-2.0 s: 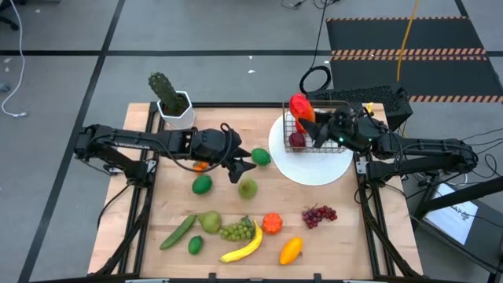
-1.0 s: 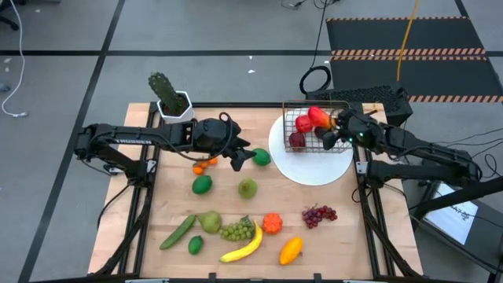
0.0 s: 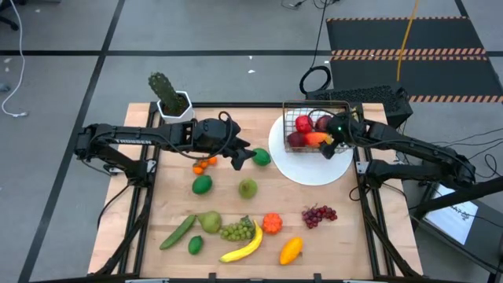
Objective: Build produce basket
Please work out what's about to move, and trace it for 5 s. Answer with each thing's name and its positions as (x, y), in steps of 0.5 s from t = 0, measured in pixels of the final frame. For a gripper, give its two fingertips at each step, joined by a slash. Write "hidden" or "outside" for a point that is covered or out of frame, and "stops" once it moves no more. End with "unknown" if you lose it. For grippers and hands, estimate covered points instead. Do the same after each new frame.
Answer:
robot's left gripper: (250, 145)/(256, 154) (250, 164)/(255, 173) (237, 178)/(240, 191) (244, 183)/(248, 196) (244, 183)/(246, 188) (249, 186)/(251, 191) (250, 187)/(250, 187) (246, 177)/(246, 178) (244, 186)/(243, 195) (244, 193)/(243, 198) (246, 195)/(245, 197)
robot's right gripper: (319, 143)/(330, 129) (314, 142)/(325, 133) (310, 158)/(315, 153) (315, 174)/(313, 165) (325, 186)/(320, 175) (320, 177)/(318, 167) (305, 159)/(309, 152) (290, 162)/(295, 155) (298, 167)/(300, 157) (319, 162)/(319, 152) (324, 164)/(322, 153)

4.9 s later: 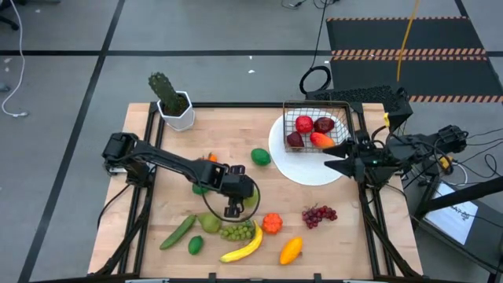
green pear: (249, 197) (248, 195) (252, 186) (253, 177) (252, 173) (253, 173) (253, 172) (251, 179) (253, 171) (253, 170) (266, 168)
robot's left gripper: (245, 196)/(245, 199) (246, 194)/(246, 194) (248, 180)/(248, 181) (242, 165)/(242, 165) (243, 161)/(243, 161) (243, 159)/(243, 160) (243, 164)/(243, 165) (241, 169)/(241, 169) (243, 163)/(242, 164) (243, 161)/(243, 161) (258, 156)/(258, 156)
robot's right gripper: (324, 163)/(322, 152) (324, 164)/(322, 153) (313, 163)/(315, 157) (288, 159)/(292, 148) (259, 162)/(267, 145) (254, 164)/(256, 152) (258, 167)/(257, 157) (255, 168)/(253, 159) (251, 162)/(250, 153) (251, 165)/(250, 158) (254, 165)/(252, 159)

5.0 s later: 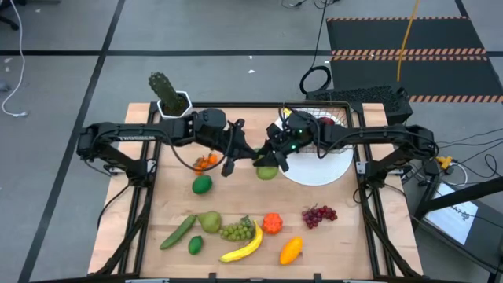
green pear: (266, 168) (269, 162) (276, 152) (298, 131) (324, 127) (332, 132) stops
robot's left gripper: (258, 156)/(258, 156) (258, 146)/(258, 149) (241, 125)/(247, 135) (230, 139)/(235, 146) (230, 140)/(235, 146) (230, 140)/(236, 146) (232, 143)/(237, 149) (236, 164)/(242, 171) (237, 181)/(242, 189) (239, 185)/(243, 193) (239, 193)/(244, 201)
robot's right gripper: (254, 165)/(252, 159) (257, 157)/(255, 152) (262, 145)/(261, 142) (286, 122)/(289, 118) (313, 121)/(319, 117) (324, 126)/(330, 122) (315, 125)/(326, 118) (305, 132)/(311, 125) (304, 143)/(306, 137) (296, 169)/(298, 163) (287, 194)/(288, 186)

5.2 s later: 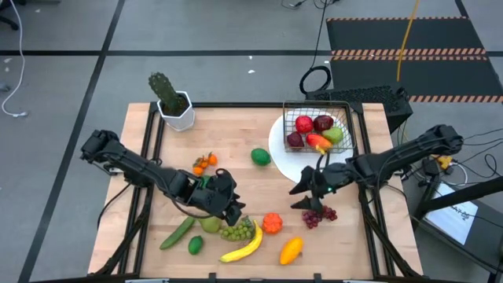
small orange pumpkin: (272, 223) (272, 223) (272, 223) (272, 223) (272, 223) (272, 223) (272, 224) (272, 225) (272, 225) (280, 216) (299, 192)
robot's left gripper: (240, 198)/(246, 205) (250, 218)/(256, 224) (238, 248)/(242, 253) (250, 236)/(253, 241) (260, 219)/(263, 226) (270, 222)/(272, 230) (270, 218)/(272, 225) (267, 216)/(269, 223) (265, 209)/(268, 216) (250, 195)/(254, 201) (259, 183)/(264, 187)
robot's right gripper: (291, 206)/(289, 194) (305, 217)/(298, 202) (315, 213)/(308, 198) (302, 213)/(297, 196) (282, 225)/(275, 206) (279, 229)/(273, 208) (279, 231)/(273, 210) (277, 235)/(271, 215) (276, 234)/(270, 217) (281, 227)/(275, 208) (306, 207)/(299, 187)

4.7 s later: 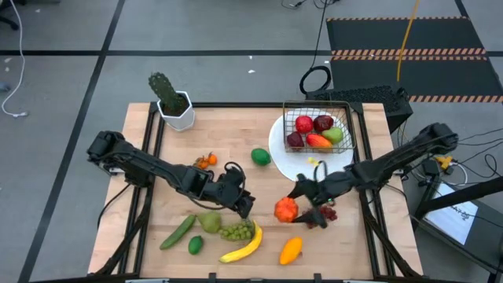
small orange pumpkin: (286, 210) (307, 181) (308, 168) (306, 166) (302, 166) (300, 163) (301, 163) (301, 162) (300, 160) (301, 150) (305, 131)
robot's left gripper: (251, 194)/(255, 199) (259, 179)/(264, 183) (259, 179)/(264, 183) (262, 185)/(266, 190) (262, 189)/(265, 195) (261, 193)/(264, 200) (262, 190)/(264, 197) (262, 188)/(265, 195) (262, 188)/(265, 195) (265, 189)/(267, 196) (263, 184)/(266, 192)
robot's right gripper: (291, 221)/(284, 202) (311, 192)/(306, 173) (313, 168)/(309, 158) (308, 167)/(308, 174) (302, 168)/(304, 174) (303, 165)/(300, 164) (303, 171)/(300, 160) (303, 171)/(300, 159) (303, 162)/(300, 163) (303, 152)/(300, 159) (307, 135)/(303, 136)

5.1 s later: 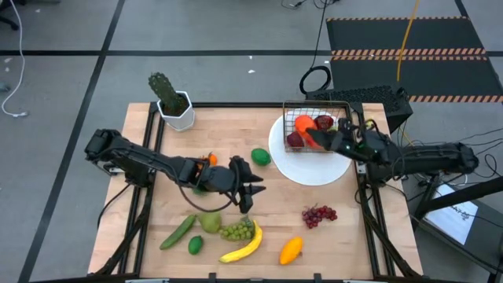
small orange pumpkin: (306, 127) (302, 123) (298, 120) (297, 119) (304, 128) (306, 132) stops
robot's left gripper: (263, 181)/(266, 188) (263, 162)/(267, 168) (248, 143)/(253, 148) (242, 151)/(246, 156) (234, 166)/(238, 171) (220, 178)/(225, 184) (218, 172)/(223, 176) (215, 181)/(221, 185) (206, 208)/(214, 215) (213, 226)/(218, 236) (203, 216)/(203, 235)
robot's right gripper: (306, 129)/(304, 129) (291, 121)/(301, 119) (289, 122)/(300, 118) (291, 120)/(301, 113) (293, 121)/(304, 113) (296, 124)/(301, 119) (298, 144)/(299, 141) (301, 152)/(301, 144) (304, 154)/(302, 142) (310, 167)/(303, 154) (309, 168)/(303, 156)

